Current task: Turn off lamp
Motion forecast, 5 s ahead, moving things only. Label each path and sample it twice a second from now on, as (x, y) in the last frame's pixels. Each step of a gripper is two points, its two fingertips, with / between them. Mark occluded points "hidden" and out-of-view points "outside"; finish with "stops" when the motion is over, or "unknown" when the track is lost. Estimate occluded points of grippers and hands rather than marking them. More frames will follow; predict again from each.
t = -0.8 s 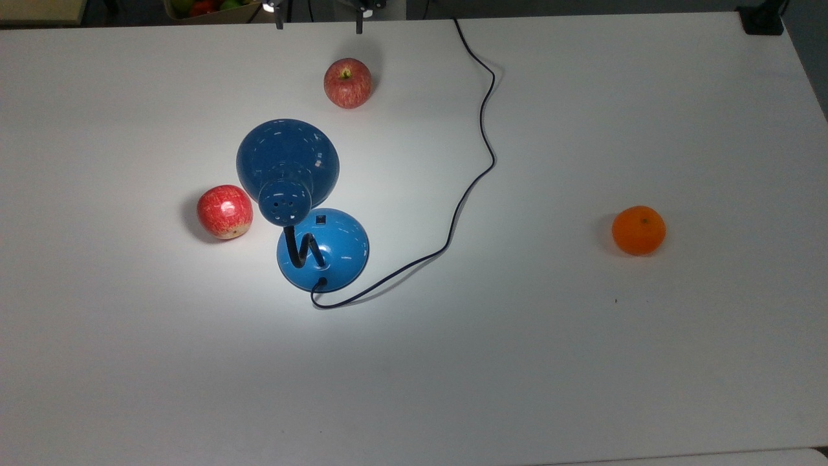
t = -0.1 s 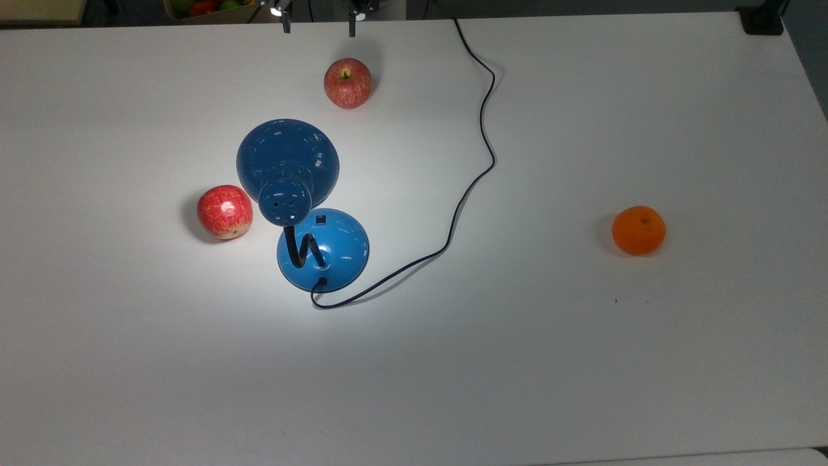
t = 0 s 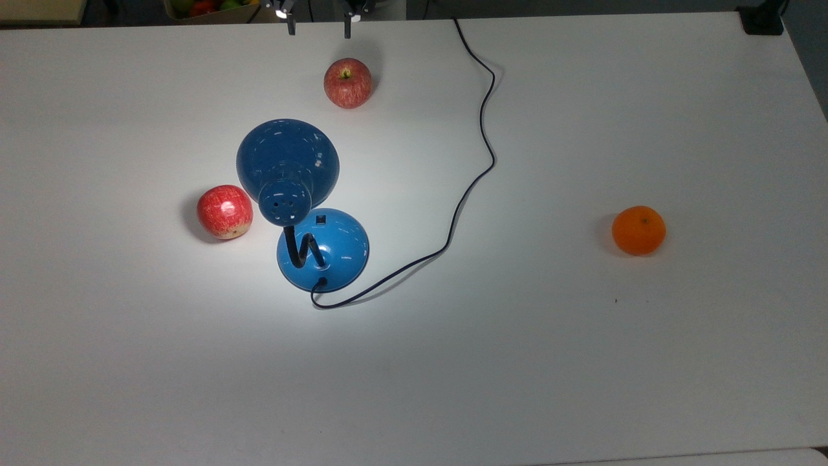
black two-finger gripper: (291, 34)/(348, 36) (304, 49)/(335, 50) (316, 68)/(322, 68) (323, 125)/(329, 125) (318, 180)/(324, 180) (318, 202)/(323, 202) (318, 216)/(323, 216) (318, 220)/(323, 220) (318, 211)/(323, 211) (317, 157)/(323, 157) (314, 90)/(320, 90)

